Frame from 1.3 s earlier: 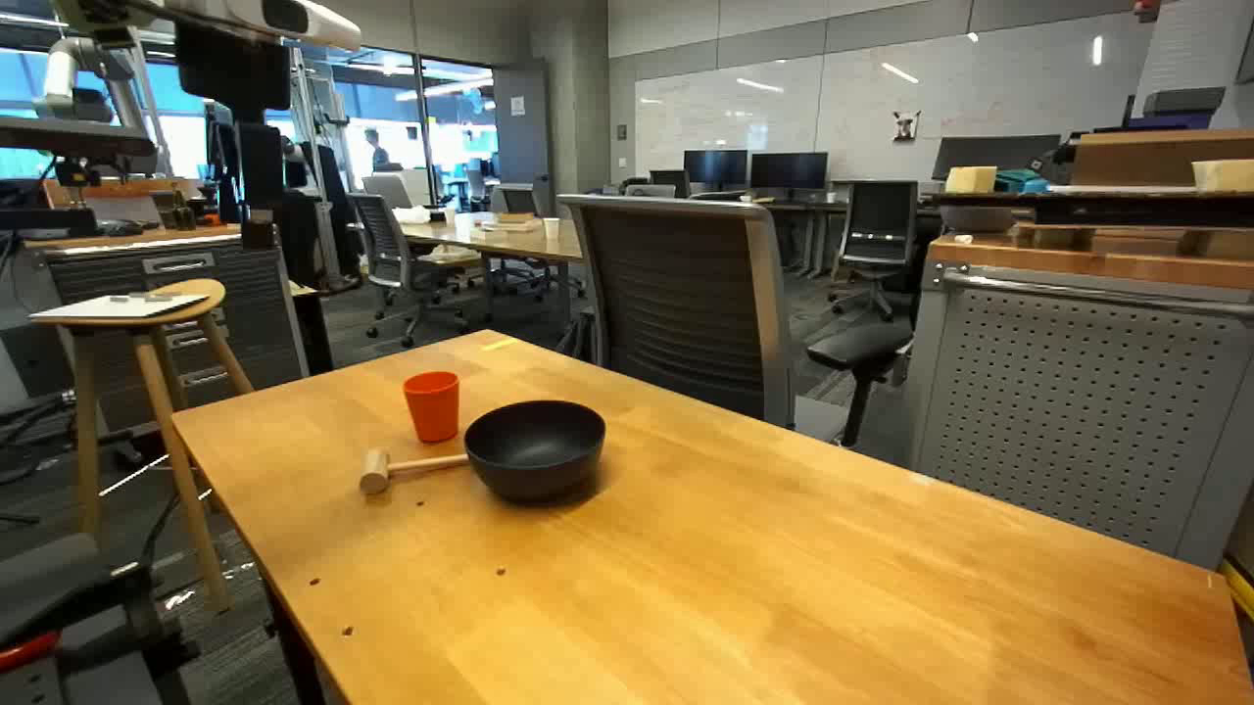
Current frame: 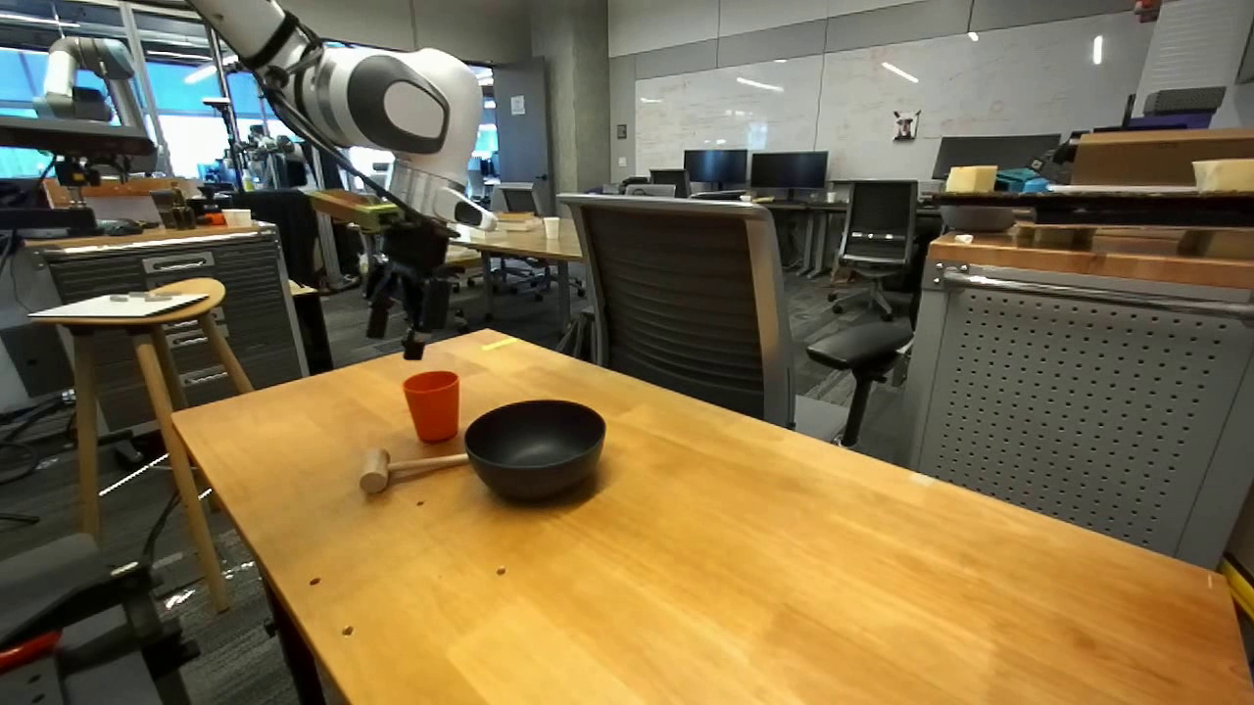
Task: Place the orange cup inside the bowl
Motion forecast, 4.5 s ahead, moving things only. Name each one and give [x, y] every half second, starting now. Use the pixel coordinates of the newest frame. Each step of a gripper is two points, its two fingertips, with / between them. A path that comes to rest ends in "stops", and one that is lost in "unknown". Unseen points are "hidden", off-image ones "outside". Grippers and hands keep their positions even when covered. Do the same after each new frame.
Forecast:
orange cup: [433, 405] [433, 405] [433, 405] [435, 400] [470, 361] [493, 356] [502, 401] [508, 420] [514, 427] [519, 433]
robot gripper: [411, 358]/[372, 335] [443, 398]/[405, 379] [453, 411]/[431, 392] [447, 401]/[440, 392] [476, 360]/[474, 354] [494, 354]/[492, 346] [500, 402]/[500, 393] [485, 375]/[476, 365] [463, 318]/[442, 308] [443, 264]/[410, 255]

